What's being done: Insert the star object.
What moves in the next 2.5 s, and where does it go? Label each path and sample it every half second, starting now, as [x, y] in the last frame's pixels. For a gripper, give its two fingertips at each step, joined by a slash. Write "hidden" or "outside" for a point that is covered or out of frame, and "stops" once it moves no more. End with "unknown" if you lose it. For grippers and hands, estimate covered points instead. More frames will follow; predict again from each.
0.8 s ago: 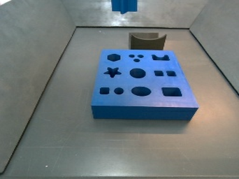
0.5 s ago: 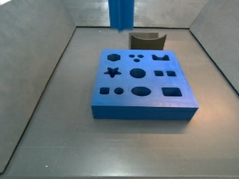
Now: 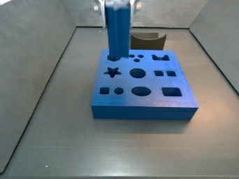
blue star peg: [118, 31] [117, 41] [116, 50] [114, 55] [112, 55] [111, 56]
robot gripper: [105, 27]/[131, 27] [105, 37]/[129, 37] [104, 46]/[127, 46] [103, 52]/[125, 52] [101, 54]/[123, 51] [100, 54]/[121, 51]

